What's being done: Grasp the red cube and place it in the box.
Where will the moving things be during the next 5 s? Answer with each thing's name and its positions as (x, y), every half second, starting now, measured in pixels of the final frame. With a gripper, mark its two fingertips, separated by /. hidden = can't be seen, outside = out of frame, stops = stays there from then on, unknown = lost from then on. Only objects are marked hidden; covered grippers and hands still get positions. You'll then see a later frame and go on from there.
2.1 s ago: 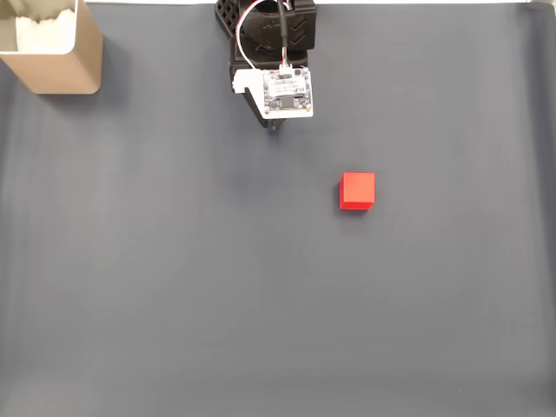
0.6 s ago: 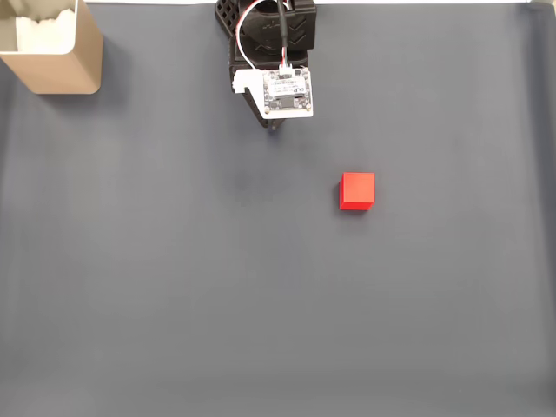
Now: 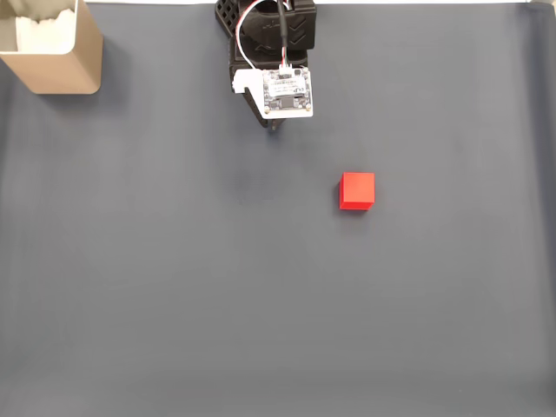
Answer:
black gripper: (266, 127)/(275, 129) (267, 127)/(275, 129) (266, 132)/(275, 135) (270, 143)/(280, 144) (288, 135)/(299, 136) (320, 126)/(338, 126) (329, 126)/(366, 120) (339, 127)/(395, 115) (339, 134)/(408, 123) (336, 149)/(408, 138) (335, 165)/(405, 153)

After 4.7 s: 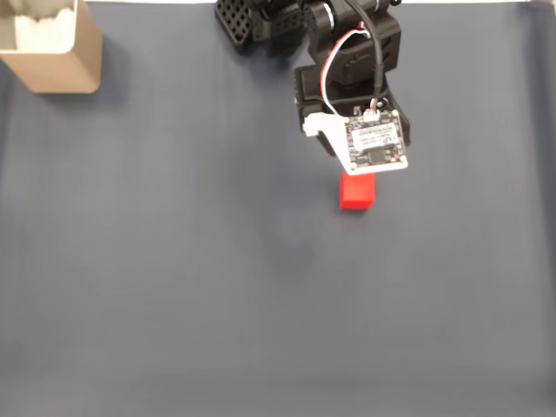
black gripper: (334, 156)/(406, 145) (336, 171)/(405, 158) (341, 185)/(407, 172) (344, 196)/(410, 183) (344, 204)/(413, 193) (339, 169)/(413, 160) (329, 156)/(403, 146) (329, 168)/(403, 158) (332, 179)/(403, 170) (335, 188)/(407, 178) (340, 195)/(414, 185)

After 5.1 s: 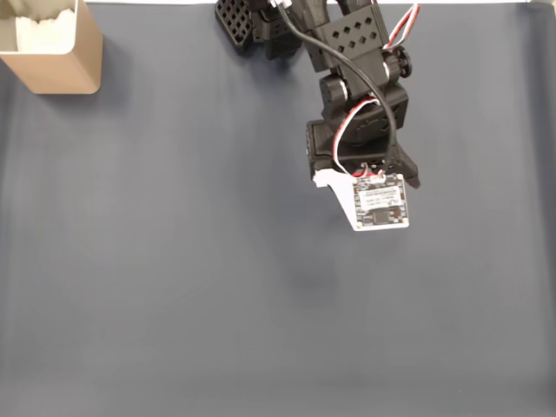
red cube: (361, 190) (362, 190) (363, 190) (364, 190) (364, 191) (365, 191) hidden (273, 172) (210, 149) (146, 116) (105, 82)
black gripper: (341, 196)/(415, 187) (345, 198)/(418, 189) (346, 198)/(411, 189) (346, 198)/(404, 189) (347, 198)/(387, 191) (349, 199)/(385, 191) (326, 188)/(364, 185) (269, 173)/(310, 180) (192, 139)/(229, 164) (131, 100)/(159, 136) (95, 64)/(111, 103)

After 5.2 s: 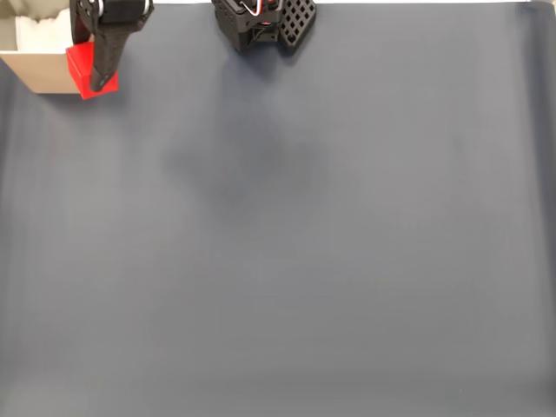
red cube: (92, 70) (68, 35) (45, 9) (29, 4) (25, 6) (27, 7) (30, 8) (30, 8) (55, 46) stops
black gripper: (83, 51)/(96, 90) (63, 16)/(65, 52) (43, 1)/(37, 18) (30, 0)/(20, 10) (27, 0)/(16, 14) (29, 0)/(18, 15) (32, 0)/(22, 17) (32, 0)/(22, 17) (32, 0)/(28, 57) (32, 0)/(26, 52) (32, 0)/(24, 47)

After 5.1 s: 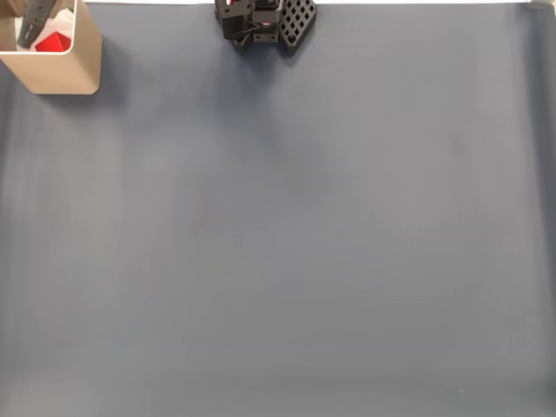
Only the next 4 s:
black gripper: (32, 0)/(23, 46) (55, 65)/(54, 95) (79, 130)/(84, 145) (183, 172)/(193, 179) (261, 187)/(272, 190) (269, 170)/(279, 173) (271, 157)/(281, 159) (269, 141)/(279, 144) (265, 130)/(274, 133)

